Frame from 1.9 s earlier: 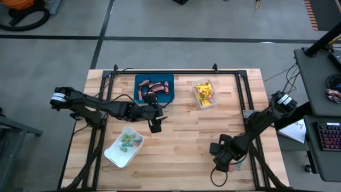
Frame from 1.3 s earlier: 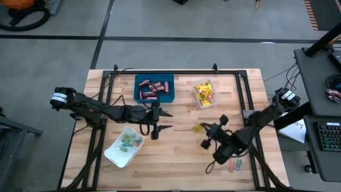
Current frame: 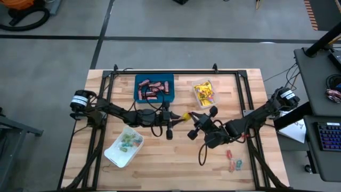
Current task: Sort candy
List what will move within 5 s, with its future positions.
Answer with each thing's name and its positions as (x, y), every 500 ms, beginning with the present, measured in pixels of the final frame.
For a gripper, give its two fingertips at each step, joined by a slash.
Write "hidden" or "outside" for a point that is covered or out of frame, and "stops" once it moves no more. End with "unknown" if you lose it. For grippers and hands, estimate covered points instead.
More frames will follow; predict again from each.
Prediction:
yellow wrapped candy: (186, 117) (183, 118) (155, 124) hidden hidden (164, 140) (167, 139) (171, 134) (178, 122) hidden hidden
robot's left gripper: (185, 119)/(185, 119) (181, 121)/(181, 121) (154, 125)/(154, 125) (124, 140)/(124, 140) (118, 146)/(118, 146) (155, 140)/(155, 140) (168, 137)/(168, 137) (170, 135)/(170, 135) (167, 126)/(166, 131) (157, 113)/(157, 120) (155, 114)/(155, 121)
robot's right gripper: (190, 113)/(190, 112) (190, 114)/(194, 109) (189, 116)/(194, 110) (188, 116)/(193, 111) (188, 116)/(193, 111) (176, 141)/(177, 132) (173, 140)/(173, 132) (173, 138)/(173, 138) (175, 129)/(175, 129) (197, 84)/(197, 84) (204, 78)/(204, 78)

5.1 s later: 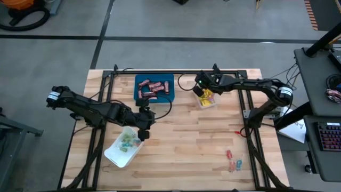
red wrapped candy: (229, 155) (229, 155) (229, 155) (229, 155) (229, 155) hidden hidden hidden (186, 140) (180, 136) (176, 133)
robot's left gripper: (155, 114)/(155, 121) (155, 115)/(156, 121) (157, 115)/(157, 121) (160, 115)/(160, 121) (160, 115)/(160, 121) (160, 115)/(160, 121) (161, 115)/(162, 121) (161, 115)/(162, 121) (168, 130)/(166, 137) (169, 130)/(167, 137) (174, 128)/(172, 136)
robot's right gripper: (203, 79)/(204, 78) (199, 82)/(203, 78) (196, 104)/(198, 100) (208, 144)/(211, 141) (226, 155)/(231, 151) (228, 153)/(232, 149) (223, 152)/(227, 149) (223, 151)/(224, 150) (201, 143)/(201, 143) (178, 134)/(178, 134) (176, 130)/(176, 130)

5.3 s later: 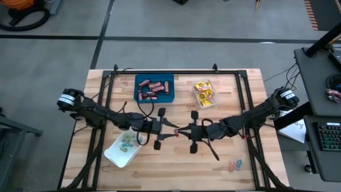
red wrapped candy: (176, 133) (175, 135) (153, 135) hidden hidden (128, 155) stops
robot's left gripper: (179, 128)/(178, 134) (180, 132)/(180, 132) (165, 133)/(165, 133) (130, 137)/(130, 137) (126, 139)/(127, 141) (132, 137)/(132, 141) (158, 138)/(157, 141) (162, 127)/(162, 130) (164, 124)/(164, 127) stops
robot's right gripper: (176, 130)/(176, 130) (176, 133)/(176, 132) (180, 132)/(180, 123) (181, 132)/(181, 123) (184, 131)/(185, 123) (192, 141)/(194, 135) (218, 152)/(223, 148) (230, 164)/(236, 160) (231, 167)/(237, 164) (232, 165)/(233, 164) (222, 157)/(222, 157)

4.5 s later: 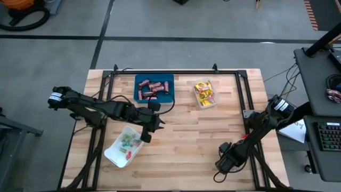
orange wrapped candy: hidden hidden (186, 138) (180, 140) (179, 145) (176, 143) (160, 136) (151, 131) hidden hidden (123, 142)
robot's left gripper: (165, 124)/(164, 127) (165, 124)/(165, 127) (162, 124)/(162, 127) (169, 134)/(168, 138) (178, 140)/(174, 147) (181, 143)/(178, 148) (177, 142)/(176, 143) (136, 131)/(136, 131) (122, 137)/(122, 138) (126, 136)/(127, 140) (150, 131)/(149, 136)
robot's right gripper: (232, 165)/(233, 164) (222, 157)/(222, 157) (196, 138)/(196, 138) (179, 137)/(179, 137) (179, 143)/(179, 143) (179, 143)/(179, 143) (182, 139)/(182, 134) (185, 135)/(184, 129) (185, 135)/(185, 130) (189, 137)/(189, 132) (211, 149)/(213, 146)

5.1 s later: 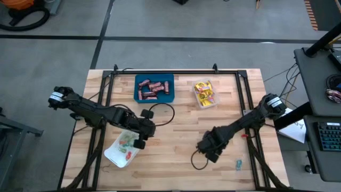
blue wrapped candy: (239, 165) (239, 165) hidden hidden hidden hidden hidden hidden hidden (197, 147) (187, 146)
robot's left gripper: (153, 131)/(152, 136) (163, 128)/(161, 133) (165, 124)/(164, 129) (165, 124)/(164, 129) (165, 124)/(164, 129) (167, 130)/(166, 135) (168, 130)/(167, 134) (168, 130)/(168, 134) (171, 133)/(170, 137) (179, 140)/(177, 144) (185, 140)/(182, 147)
robot's right gripper: (218, 150)/(220, 147) (232, 159)/(236, 156) (237, 164)/(243, 162) (238, 162)/(241, 161) (238, 160)/(238, 160) (230, 157)/(230, 157) (231, 160)/(234, 158) (230, 158)/(232, 157) (214, 152)/(214, 152) (193, 144)/(193, 144) (182, 146)/(182, 146)

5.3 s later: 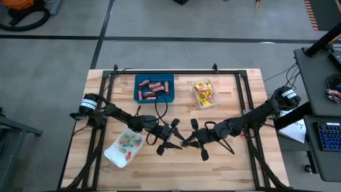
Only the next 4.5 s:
blue wrapped candy: (184, 145) (183, 144) (171, 142) hidden hidden hidden (132, 135) stops
robot's left gripper: (186, 143)/(183, 149) (185, 145)/(184, 146) (178, 146)/(178, 146) (139, 136)/(139, 136) (126, 133)/(126, 133) (125, 134)/(125, 136) (143, 129)/(143, 132) (138, 117)/(137, 119) stops
robot's right gripper: (181, 145)/(181, 145) (181, 145)/(181, 144) (186, 146)/(184, 137) (186, 142)/(185, 132) (186, 141)/(185, 132) (186, 142)/(185, 132) (189, 134)/(188, 125) (199, 123)/(198, 116) (207, 122)/(206, 116) (210, 120)/(210, 115)

